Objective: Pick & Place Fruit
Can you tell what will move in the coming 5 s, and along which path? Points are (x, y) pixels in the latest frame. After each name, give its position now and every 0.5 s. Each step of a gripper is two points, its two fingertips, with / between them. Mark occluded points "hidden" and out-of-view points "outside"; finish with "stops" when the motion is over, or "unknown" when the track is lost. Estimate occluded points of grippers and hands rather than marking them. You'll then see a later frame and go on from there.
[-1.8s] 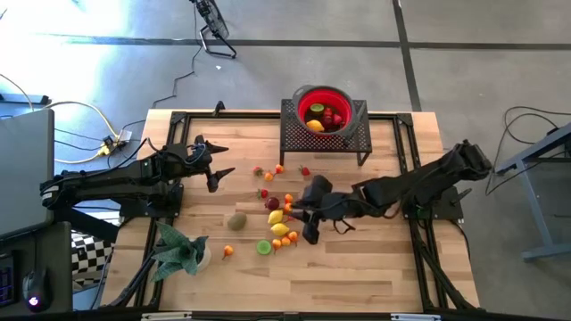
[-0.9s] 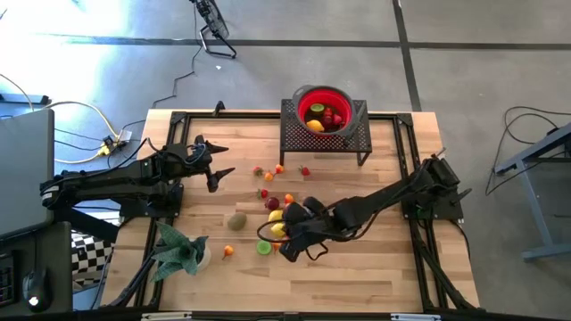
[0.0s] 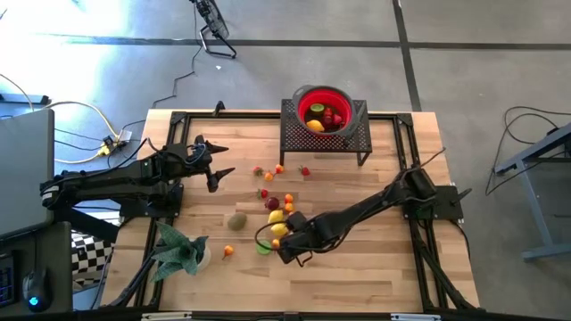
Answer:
orange cherry: hidden (293, 236) (292, 236) (291, 235) (290, 235) (289, 235) hidden hidden hidden (285, 236) (285, 226)
robot's right gripper: (291, 245)/(299, 240) (292, 248)/(298, 244) (291, 244)/(296, 240) (290, 240)/(296, 237) (289, 240)/(298, 234) (287, 237)/(297, 229) (284, 238)/(294, 231) (286, 237)/(293, 232) (287, 237)/(293, 233) (286, 238)/(292, 234) (284, 228)/(289, 223)

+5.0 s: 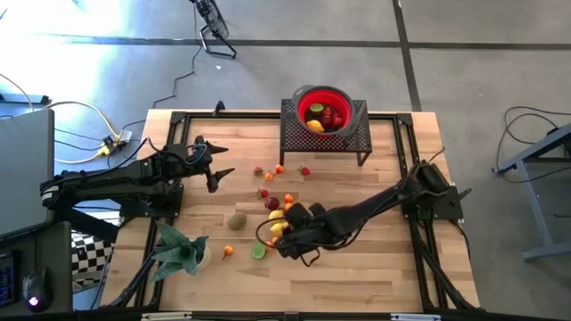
orange cherry: (285, 226) (292, 188) (303, 144) (312, 111) hidden hidden hidden hidden hidden (310, 118) (310, 118)
robot's right gripper: (284, 228)/(289, 223) (288, 198)/(293, 192) (299, 147)/(305, 143) (315, 107)/(322, 104) (325, 99)/(332, 96) (322, 105)/(329, 103) (321, 108)/(328, 104) (320, 109)/(327, 105) (318, 109)/(330, 104) stops

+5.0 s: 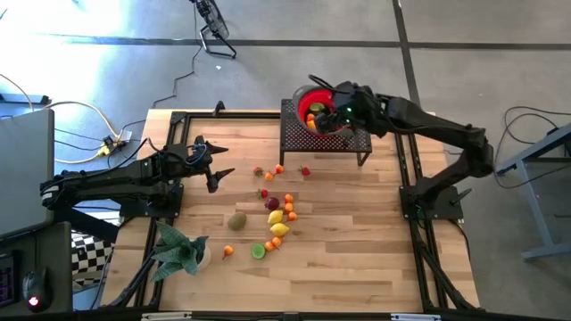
robot's right gripper: (321, 109)/(333, 102) (321, 129)/(332, 119) (319, 150)/(326, 140) (319, 156)/(322, 152) (310, 172)/(311, 170) (303, 183)/(303, 183) (298, 187)/(298, 187) (293, 188)/(294, 188) (276, 199)/(276, 199) (280, 207)/(280, 207) (281, 211)/(281, 211)

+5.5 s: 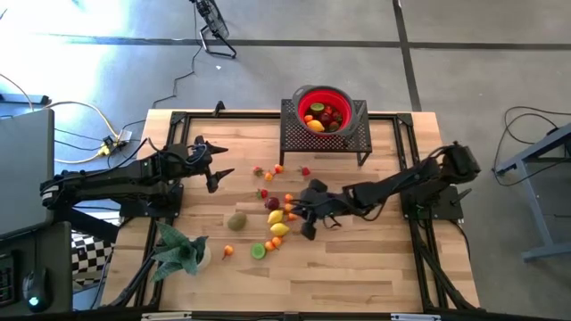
robot's right gripper: (290, 211)/(290, 211) (303, 202)/(303, 202) (302, 200)/(302, 200) (293, 199)/(293, 199) (281, 215)/(281, 215) (272, 227)/(272, 227) (273, 237)/(273, 225) (275, 241)/(275, 228) stops

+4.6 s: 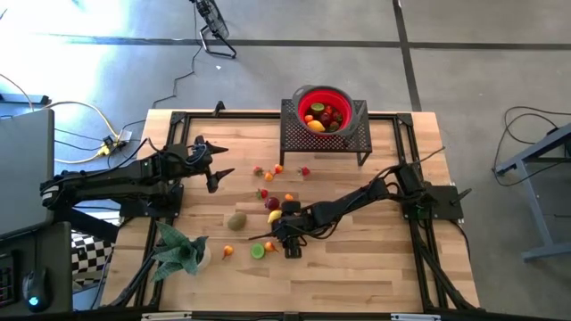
robot's right gripper: (279, 240)/(279, 228) (280, 240)/(279, 228) (280, 240)/(279, 228) (280, 240)/(280, 228) (283, 239)/(283, 227) (287, 238)/(287, 226) stops

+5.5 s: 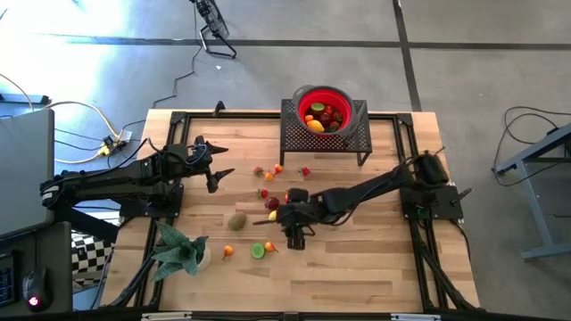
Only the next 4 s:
yellow lemon: hidden hidden hidden (325, 98) (319, 104) (317, 109) stops
robot's right gripper: (281, 229)/(282, 217) (294, 174)/(299, 162) (307, 123)/(316, 113) (317, 102)/(326, 95) (313, 108)/(322, 101) (312, 112)/(323, 103) (311, 112)/(325, 101) (320, 121)/(328, 111) (325, 160)/(331, 154)

